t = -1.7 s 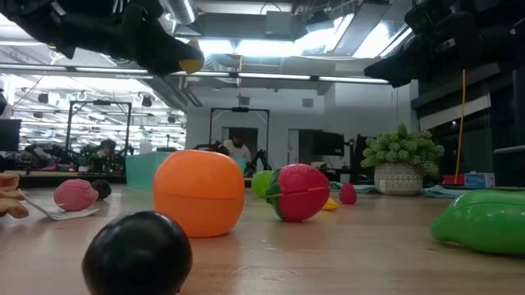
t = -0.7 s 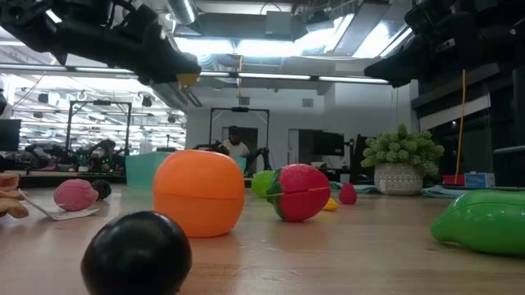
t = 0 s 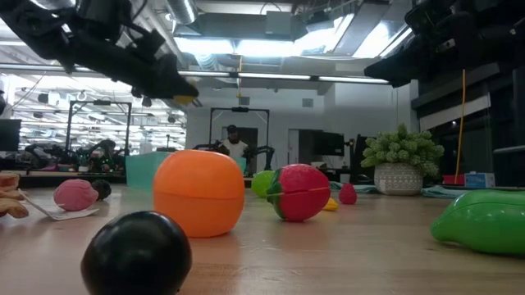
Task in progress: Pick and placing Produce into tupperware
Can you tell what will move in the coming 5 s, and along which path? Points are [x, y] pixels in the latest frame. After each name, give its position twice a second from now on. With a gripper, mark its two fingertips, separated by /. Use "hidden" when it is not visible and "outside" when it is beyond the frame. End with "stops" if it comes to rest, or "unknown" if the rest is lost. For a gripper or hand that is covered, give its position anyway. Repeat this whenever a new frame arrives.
yellow toy lemon: [185, 90] [188, 101] [190, 112] [183, 126] [182, 124] [180, 125] hidden hidden hidden hidden hidden
robot's left gripper: [189, 97]/[197, 95] [193, 108]/[202, 105] [191, 120]/[198, 119] [185, 133]/[190, 132] [182, 132]/[187, 131] [181, 133]/[186, 131] [182, 159]/[186, 159] [193, 176]/[197, 177] [194, 176]/[199, 177] [198, 162]/[203, 162] [203, 96]/[208, 91]

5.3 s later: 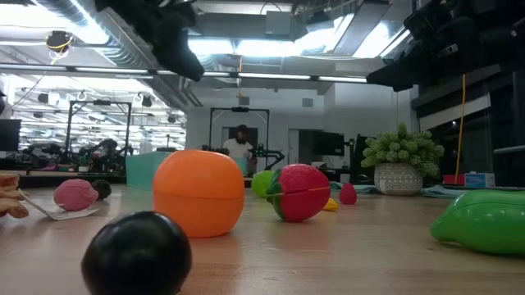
robot's left gripper: [199, 80]/[202, 73] [172, 68]/[174, 59] [173, 70]/[166, 56] [165, 83]/[149, 66] [162, 90]/[146, 73] [136, 133]/[117, 118] [121, 157]/[103, 148] [104, 182]/[77, 178] [113, 199]/[91, 203] [116, 203]/[94, 207] [110, 206]/[95, 209]

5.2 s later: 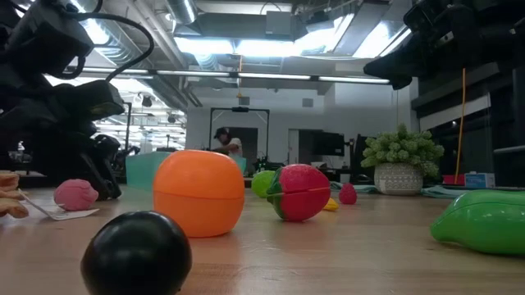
dark toy blackberry: [100, 189] [103, 188] [124, 148] [135, 124] [145, 99] [156, 75] [157, 75] [163, 82] [170, 92] [177, 102] [178, 109]
robot's left gripper: [107, 207]/[96, 209] [109, 200]/[103, 200] [137, 156]/[134, 153] [158, 80]/[153, 76] [165, 63]/[162, 60] [168, 79]/[169, 77] [167, 79]/[170, 78] [167, 82]/[170, 80] [180, 94]/[183, 93] [188, 104]/[191, 103] [183, 116]/[185, 115]

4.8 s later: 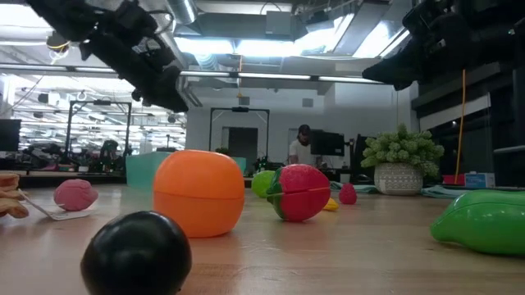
dark toy blackberry: [178, 104] [177, 117] [177, 129] hidden hidden hidden hidden hidden hidden hidden hidden
robot's left gripper: [183, 111]/[186, 111] [185, 126]/[187, 125] [180, 136]/[182, 136] [172, 158]/[174, 158] [169, 169]/[171, 169] [167, 182]/[169, 183] [170, 179]/[173, 180] [176, 164]/[180, 164] [189, 111]/[193, 109] [193, 73]/[194, 67] [179, 72]/[173, 63]

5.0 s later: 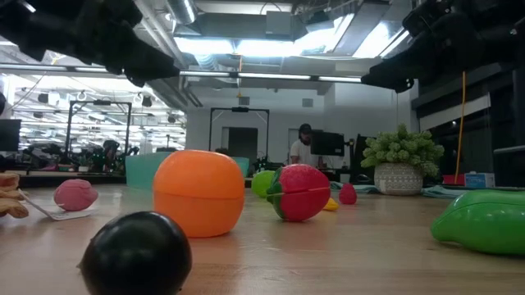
robot's left gripper: [179, 72]/[173, 63] [174, 69]/[163, 59] [162, 91]/[149, 82] stops
robot's right gripper: [371, 71]/[362, 80] [362, 89]/[350, 100] [353, 134]/[349, 137] [334, 159]/[338, 163] [323, 179]/[330, 179] [305, 188]/[315, 185] [296, 182]/[307, 180] [304, 194]/[315, 190] [293, 197]/[304, 192] stops

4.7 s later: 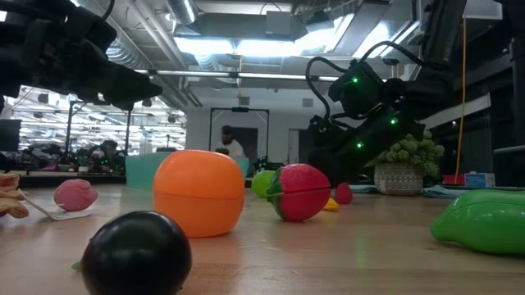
red-orange toy fruit: hidden hidden [296, 157] [301, 141] [306, 122] [308, 112] [306, 109] [294, 88] [292, 81] stops
robot's left gripper: [162, 90]/[149, 82] [162, 91]/[149, 82] [163, 91]/[151, 83] [165, 84]/[154, 76] [167, 69]/[157, 56] [173, 83]/[162, 61] [204, 95]/[210, 65] [236, 85]/[246, 52] [246, 107]/[259, 71] [274, 101]/[283, 60] [290, 91]/[298, 49]
robot's right gripper: [294, 197]/[303, 193] [293, 196]/[302, 192] [286, 174]/[296, 173] [296, 131]/[304, 132] [298, 120]/[304, 121] [298, 120]/[303, 121] [296, 115]/[300, 114] [286, 95]/[286, 94] [285, 89]/[283, 86] stops

